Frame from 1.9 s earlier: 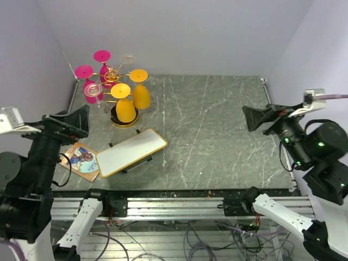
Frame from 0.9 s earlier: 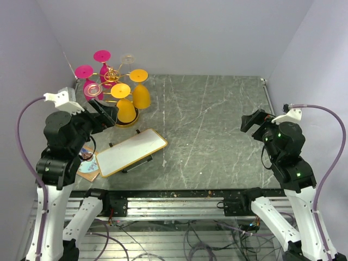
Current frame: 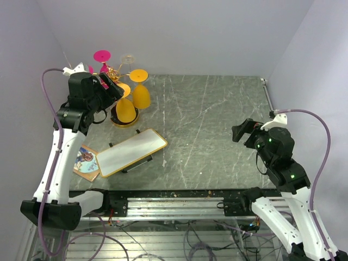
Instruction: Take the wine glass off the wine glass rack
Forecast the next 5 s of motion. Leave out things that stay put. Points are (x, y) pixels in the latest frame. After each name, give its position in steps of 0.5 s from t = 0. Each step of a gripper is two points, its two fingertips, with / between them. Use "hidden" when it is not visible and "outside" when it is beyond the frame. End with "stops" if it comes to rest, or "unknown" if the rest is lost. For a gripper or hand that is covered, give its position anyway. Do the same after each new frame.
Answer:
yellow wine glass: (124, 104) (124, 104) (124, 104) (123, 104) (119, 104) (116, 105) (114, 104) (115, 100) (117, 100) (116, 102) (114, 102)
robot's left gripper: (108, 100)/(123, 90) (108, 95)/(120, 87) (111, 94)/(120, 88) (113, 93)/(118, 90) (113, 90)/(115, 89) (114, 87)/(115, 86) (112, 85)/(112, 85) (110, 82)/(110, 82) (109, 82)/(109, 82) (108, 84)/(108, 84) (103, 84)/(103, 84)
robot's right gripper: (234, 127)/(253, 131) (236, 128)/(255, 132) (237, 128)/(257, 132) (239, 127)/(259, 132) (240, 127)/(260, 132) (241, 127)/(261, 132) stops

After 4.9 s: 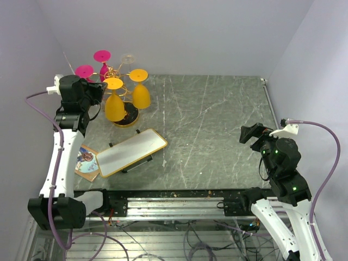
yellow wine glass: (115, 101) (110, 107) (112, 114) (129, 112) (155, 114) (171, 118) (176, 118) (186, 119) (192, 121) (208, 108) (232, 115)
robot's left gripper: (104, 84)/(104, 84) (100, 89)/(100, 89) (97, 97)/(97, 97) (117, 98)/(117, 98) (142, 102)/(142, 102) (153, 106)/(153, 106) (151, 106)/(151, 106) (157, 107)/(157, 107) (161, 109)/(159, 108) (164, 114)/(152, 110) (163, 115)/(158, 110)
robot's right gripper: (243, 126)/(263, 132) (243, 126)/(263, 133) (242, 126)/(262, 132) (235, 127)/(254, 134) (211, 123)/(224, 126) (198, 124)/(200, 124) (193, 130)/(191, 126) (200, 129)/(197, 124) (201, 127)/(201, 127) (212, 116)/(212, 115) (235, 114)/(235, 114)

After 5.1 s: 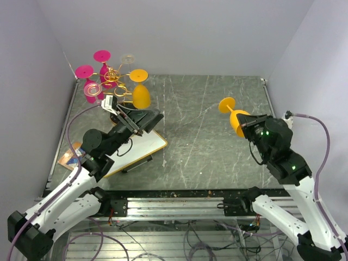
yellow wine glass: (238, 119) (247, 121) (254, 114) (254, 111) stops
robot's left gripper: (161, 114)/(158, 110) (155, 116)/(157, 111) (147, 116)/(152, 111) (139, 118)/(147, 113) (137, 119)/(145, 115) (135, 120)/(143, 115) (135, 120)/(143, 115) (130, 120)/(141, 114) (125, 111)/(142, 105) (126, 99)/(143, 93) (94, 86)/(110, 75)
robot's right gripper: (239, 114)/(239, 115) (245, 113)/(245, 113) (253, 102)/(254, 103) (252, 102)/(252, 103) (253, 101)/(253, 102) (253, 102)/(254, 104) (255, 96)/(258, 103) (254, 84)/(260, 99) (219, 91)/(235, 106) (216, 110)/(231, 118) (218, 112)/(234, 116)

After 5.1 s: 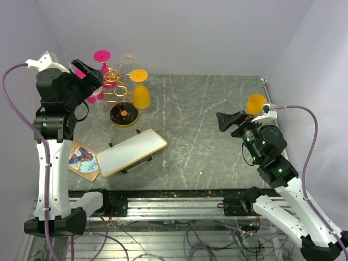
clear wine glass: (98, 102) (98, 102) (98, 102) (98, 102) (97, 102) (93, 103) (89, 102) (89, 101) (95, 95) (96, 93) (92, 98)
robot's left gripper: (85, 85)/(101, 72) (78, 95)/(88, 83) (85, 96)/(92, 87) (86, 96)/(92, 89) (86, 93)/(90, 89) (85, 90)/(88, 88) (85, 88)/(86, 87) (90, 85)/(90, 84) (93, 79)/(93, 79) (92, 77)/(93, 76) (85, 78)/(85, 78)

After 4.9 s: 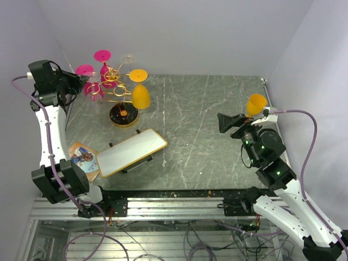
clear wine glass: (94, 95) (85, 106) (66, 124) (92, 93) (131, 95) (166, 104) (174, 116) (176, 113) (189, 113) (205, 115) (218, 120)
robot's left gripper: (87, 78)/(88, 77) (76, 89)/(76, 89) (52, 101)/(52, 101) (81, 79)/(82, 78) (125, 81)/(125, 81) (147, 97)/(147, 97) (152, 106)/(152, 106) (149, 100)/(148, 100) (158, 111)/(149, 104) (156, 120)/(155, 111) (146, 115)/(151, 108)
robot's right gripper: (219, 113)/(236, 116) (219, 113)/(236, 116) (215, 114)/(232, 117) (198, 118)/(211, 116) (184, 120)/(191, 117) (187, 120)/(187, 118) (191, 122)/(189, 120) (190, 119)/(189, 118) (201, 121)/(201, 121) (215, 104)/(215, 105) (216, 115)/(216, 116)

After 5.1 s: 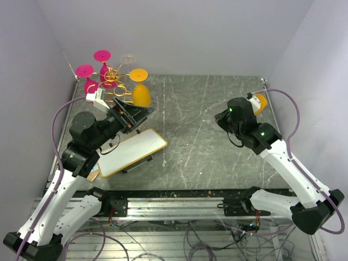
clear wine glass: (219, 121) (245, 117) (257, 125) stops
robot's left gripper: (145, 116)/(151, 108) (137, 117)/(146, 109) (134, 118)/(144, 112) (128, 117)/(140, 112) (128, 118)/(140, 112) (128, 117)/(141, 110) (128, 117)/(141, 111) (129, 117)/(142, 110) (130, 117)/(142, 110) (128, 119)/(140, 113) (124, 109)/(139, 100)
robot's right gripper: (217, 116)/(218, 117) (247, 112)/(247, 113) (252, 122)/(253, 123) (257, 116)/(258, 117) (258, 117)/(258, 118) (258, 115)/(259, 117) (260, 111)/(262, 115) (261, 100)/(269, 115) (260, 90)/(271, 108) (228, 96)/(237, 106) (214, 101)/(223, 107)

